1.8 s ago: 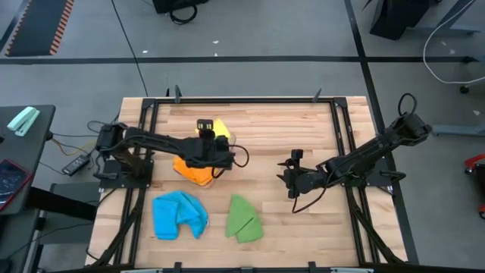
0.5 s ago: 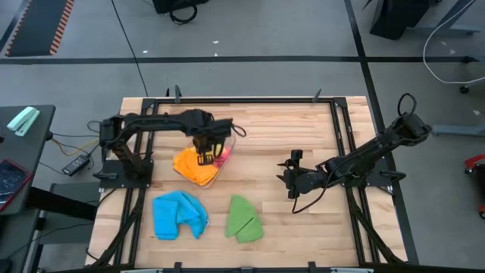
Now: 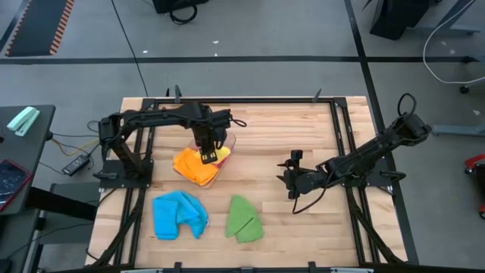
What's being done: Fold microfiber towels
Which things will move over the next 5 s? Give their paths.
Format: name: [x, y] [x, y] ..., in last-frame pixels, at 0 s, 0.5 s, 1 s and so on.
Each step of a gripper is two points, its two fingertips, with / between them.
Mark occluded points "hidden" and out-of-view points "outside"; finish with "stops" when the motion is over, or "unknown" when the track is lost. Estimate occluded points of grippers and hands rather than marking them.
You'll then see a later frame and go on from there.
robot's left gripper: [209, 152]/[210, 154] [206, 158]/[206, 159] [208, 162]/[208, 163] [210, 158]/[210, 160] [212, 153]/[214, 163] [215, 144]/[216, 152] [210, 151]/[211, 156] [212, 149]/[213, 150] [217, 147]/[217, 149] [228, 177]/[228, 181] [207, 210]/[207, 216]
robot's right gripper: [277, 175]/[278, 165] [277, 175]/[278, 165] [277, 175]/[277, 165] [277, 176]/[277, 165] [276, 176]/[277, 165] [276, 176]/[277, 165] [276, 176]/[277, 166] [276, 177]/[277, 166] [277, 181]/[276, 170] [278, 192]/[275, 182] [277, 193]/[275, 183]

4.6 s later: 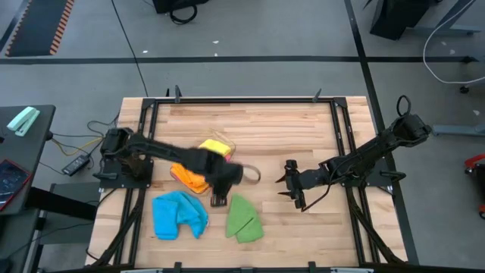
blue towel: [179, 215] [179, 215] [179, 215] [191, 220] [218, 209] [244, 168] [260, 143] [262, 148] [263, 158] stops
robot's left gripper: [226, 186]/[226, 190] [203, 212]/[203, 219] [195, 210]/[195, 220] [204, 221]/[204, 222] [228, 215]/[228, 215] [255, 161]/[255, 161] [267, 120]/[267, 120] [263, 154]/[263, 154] stops
robot's right gripper: [278, 193]/[276, 182] [277, 193]/[275, 182] [277, 192]/[275, 182] [277, 192]/[275, 182] [277, 192]/[275, 182] [276, 186]/[275, 176] [283, 169]/[285, 159] [281, 172]/[283, 162] [275, 176]/[276, 165] [270, 166]/[272, 156] [269, 163]/[269, 162]

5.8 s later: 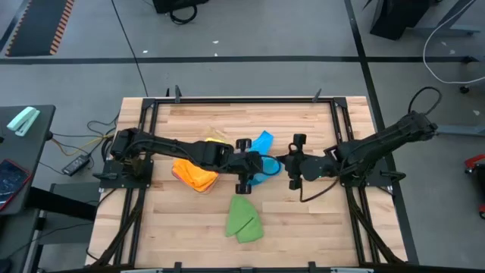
blue towel: [262, 159] [270, 166] [277, 164] [274, 146] [273, 152] [289, 112] [294, 96] [266, 161] [269, 169] stops
robot's left gripper: [258, 164]/[258, 170] [255, 169]/[255, 173] [257, 187]/[256, 190] [262, 170]/[262, 178] [260, 156]/[262, 168] [255, 164]/[255, 172] [251, 165]/[251, 170] [244, 179]/[244, 183] [243, 175]/[243, 179] [249, 178]/[248, 182] [259, 169]/[258, 176]
robot's right gripper: [276, 158]/[276, 158] [278, 164]/[278, 164] [283, 139]/[283, 139] [287, 116]/[287, 116] [287, 124]/[287, 124] [304, 77]/[304, 77] [285, 105]/[285, 105] [290, 179]/[290, 176] [290, 208]/[286, 198] [288, 191]/[286, 183] [286, 183]/[284, 176]

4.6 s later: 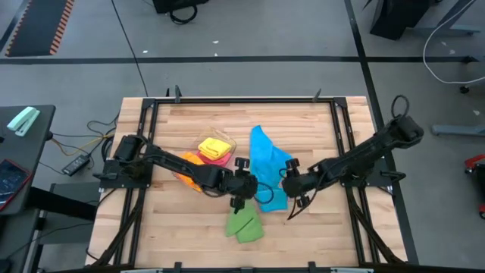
blue towel: [269, 171] [269, 171] [269, 171] [268, 170] [265, 169] [258, 174] [258, 177] [267, 172] [275, 166] stops
robot's left gripper: [252, 177]/[251, 182] [260, 169]/[259, 176] [259, 164]/[257, 170] [256, 170]/[256, 171] [240, 184]/[239, 185] [225, 214]/[225, 215] [228, 206]/[227, 212] [233, 200]/[233, 206] [243, 197]/[242, 206] [242, 197]/[240, 206] [243, 197]/[242, 202]
robot's right gripper: [286, 189]/[284, 181] [286, 181]/[285, 174] [287, 180]/[286, 174] [286, 181]/[285, 174] [284, 182]/[283, 176] [278, 174]/[278, 168] [280, 163]/[282, 158] [291, 135]/[292, 133] [287, 176]/[287, 172] [295, 198]/[293, 192] [298, 201]/[296, 194]

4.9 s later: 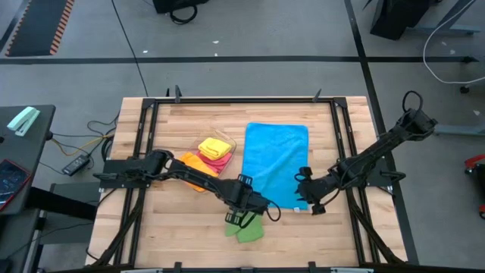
blue towel: [275, 166] [275, 166] [276, 168] [280, 175] [283, 191] [284, 190] [284, 183] [283, 180] stops
robot's left gripper: [242, 198]/[241, 203] [243, 195]/[243, 196] [243, 194]/[243, 195] [250, 200]/[250, 200] [252, 220]/[252, 220] [257, 191]/[257, 191] [258, 169]/[258, 169] [258, 154]/[258, 155] [256, 150]/[256, 156] [259, 170]/[258, 177] [265, 181]/[263, 190]
robot's right gripper: [297, 200]/[295, 193] [303, 209]/[301, 202] [304, 211]/[303, 208] [306, 215]/[306, 215] [314, 236]/[314, 236] [314, 209]/[314, 208] [313, 188]/[313, 188] [312, 175]/[312, 175] [314, 171]/[315, 165] [307, 184]/[307, 174] [311, 193]/[310, 184]

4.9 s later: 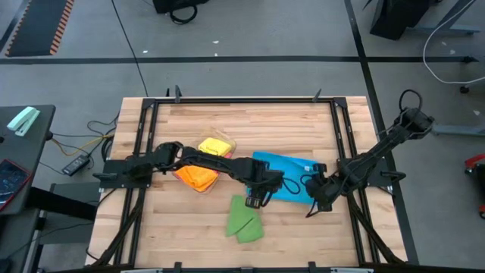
blue towel: [283, 178] [284, 177] [284, 176] [284, 174] [285, 173] [281, 173] [280, 173] [281, 174] [285, 181] [289, 187] [289, 184]
robot's left gripper: [264, 183]/[263, 192] [263, 171]/[263, 177] [265, 160]/[265, 164] [265, 163]/[265, 166] [262, 159]/[262, 161] [262, 155]/[262, 157] [258, 171]/[257, 173] [257, 178]/[256, 180] [261, 189]/[260, 191] [261, 197]/[260, 198] [262, 197]/[262, 197]
robot's right gripper: [310, 195]/[309, 186] [310, 198]/[310, 189] [302, 202]/[301, 193] [305, 188]/[305, 179] [308, 188]/[309, 179] [296, 192]/[296, 183] [304, 203]/[302, 193] [305, 200]/[304, 194] [306, 210]/[306, 209] [308, 213]/[308, 213] [301, 196]/[301, 196]

